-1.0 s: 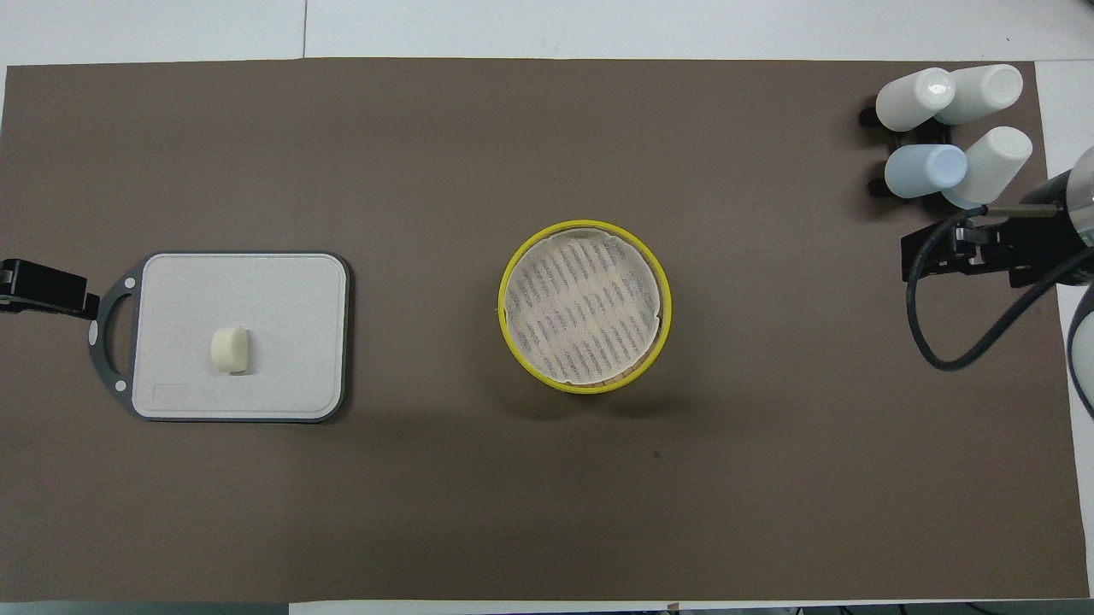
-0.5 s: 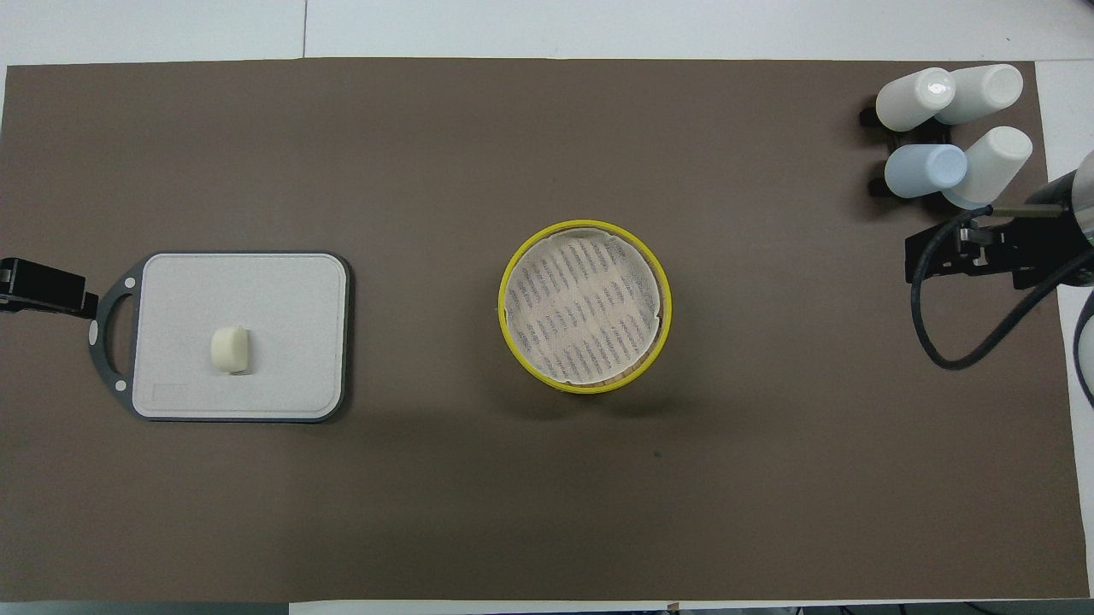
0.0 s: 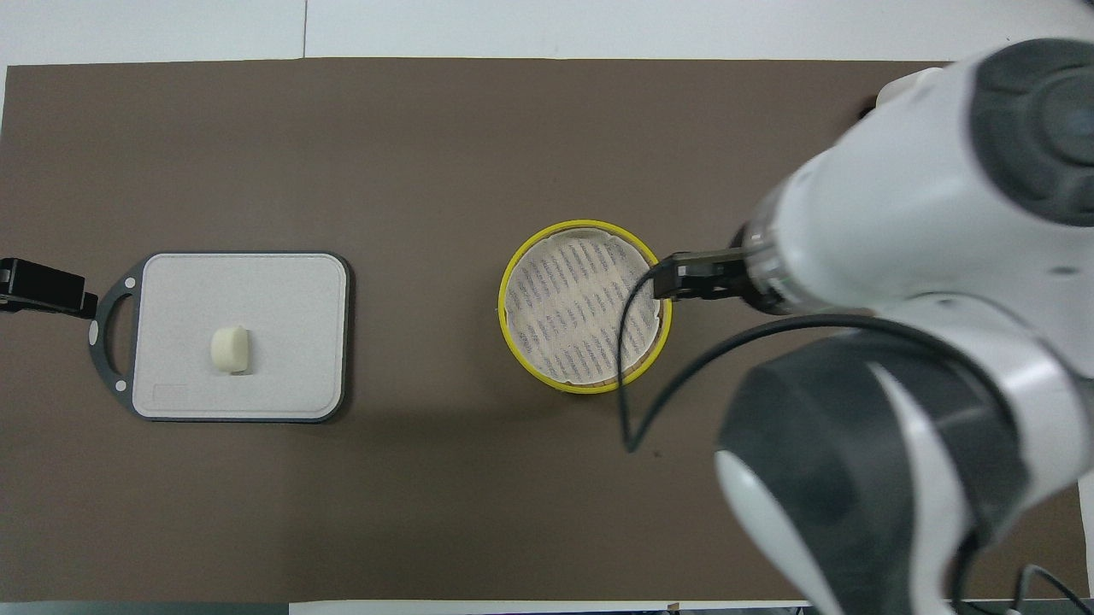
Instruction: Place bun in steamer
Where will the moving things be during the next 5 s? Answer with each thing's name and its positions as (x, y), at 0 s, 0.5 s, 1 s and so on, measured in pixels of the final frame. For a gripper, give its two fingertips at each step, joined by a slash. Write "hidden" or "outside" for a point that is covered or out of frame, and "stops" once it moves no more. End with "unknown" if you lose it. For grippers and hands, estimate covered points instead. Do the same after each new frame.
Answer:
small white bun: (231, 350) (231, 350) (231, 350) (231, 350) (212, 353) (346, 281) hidden hidden (571, 338) hidden hidden
yellow-rimmed steamer lid: (585, 306) (585, 306) (585, 306) (585, 306) (625, 301) hidden (1023, 269) (1009, 281) (970, 277) (707, 284) (616, 294)
left gripper: (94, 314)/(94, 297) (107, 317)/(107, 298) (215, 341)/(215, 321) (242, 348)/(242, 328) (224, 349)/(224, 325) (350, 273)/(362, 243) (590, 316)/(595, 290) (589, 339)/(599, 312) (556, 324)/(568, 299) (331, 302)/(331, 268) (144, 316)/(143, 293)
right gripper: (660, 268)/(660, 296) (508, 281)/(508, 304) (501, 303)/(518, 311) (499, 309)/(520, 313) (529, 302)/(547, 307) (733, 262)/(747, 273) (941, 255)/(955, 271) (920, 272)/(934, 285) (881, 272)/(895, 285) (612, 293)/(628, 300) (523, 302)/(540, 307)

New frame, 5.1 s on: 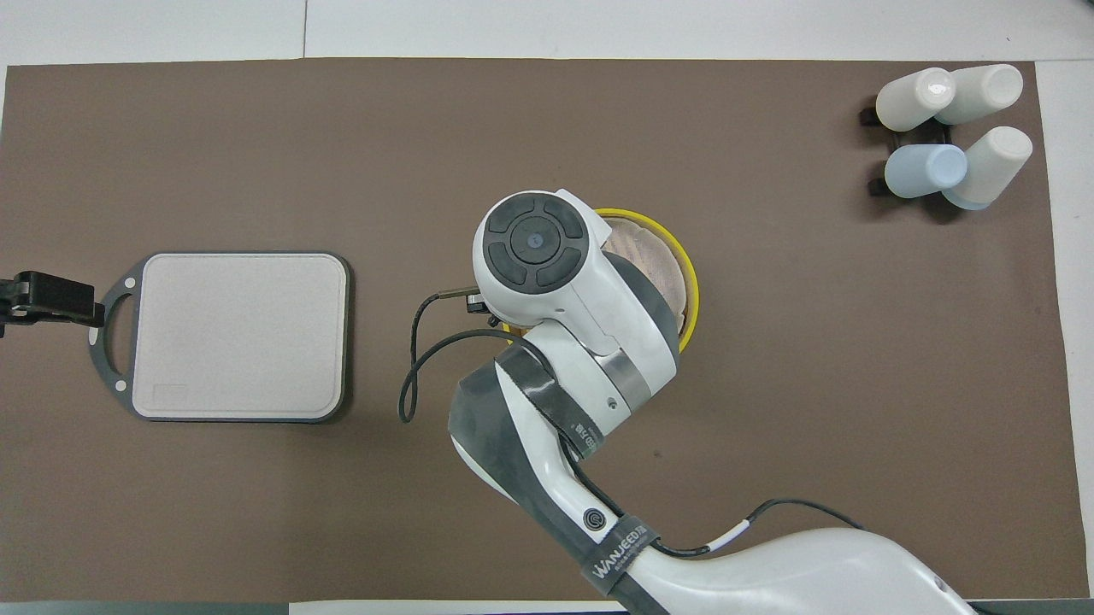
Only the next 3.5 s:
yellow-rimmed steamer lid: (610, 297) (593, 302) (585, 305) stops
left gripper: (101, 323)/(101, 304) (105, 327)/(105, 308) (111, 317)/(111, 297) (111, 304)/(111, 285) (107, 302)/(107, 283) stops
right gripper: (518, 302)/(535, 307) (502, 305)/(519, 310) (495, 306)/(517, 311) (503, 280)/(513, 299) (637, 256)/(638, 283) (794, 246)/(794, 275) (854, 247)/(854, 276) (868, 239)/(868, 268)

